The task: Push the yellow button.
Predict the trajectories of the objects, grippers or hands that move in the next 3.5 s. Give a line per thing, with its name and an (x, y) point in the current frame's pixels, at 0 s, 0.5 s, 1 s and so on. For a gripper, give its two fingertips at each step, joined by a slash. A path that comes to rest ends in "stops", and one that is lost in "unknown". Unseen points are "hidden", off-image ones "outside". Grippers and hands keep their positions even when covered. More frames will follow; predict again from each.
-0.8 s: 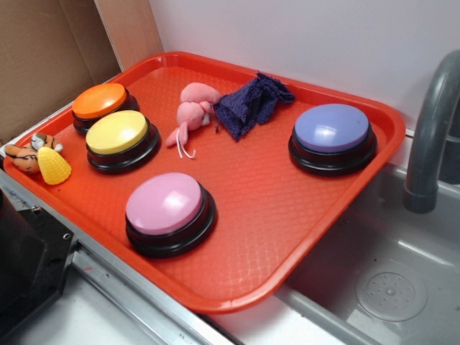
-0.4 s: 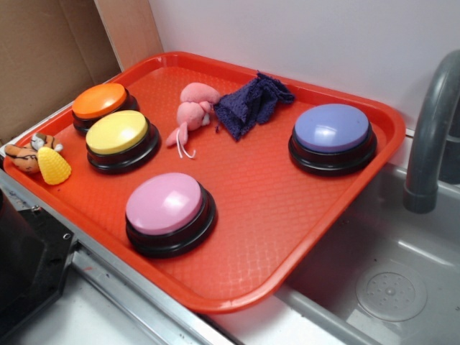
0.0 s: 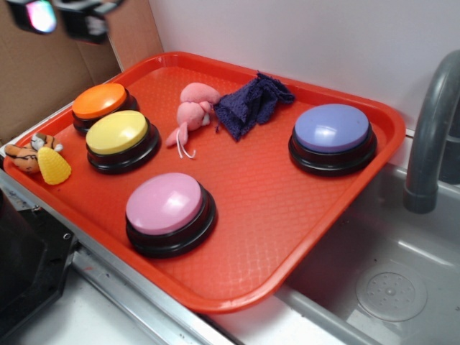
robot's right gripper: (56, 36)/(99, 44) (121, 102)/(167, 112) (74, 109)/(118, 119) (95, 112)/(135, 122) (98, 120)/(140, 128) (69, 96)/(113, 104) (64, 89)/(108, 96) (61, 77)/(105, 85)

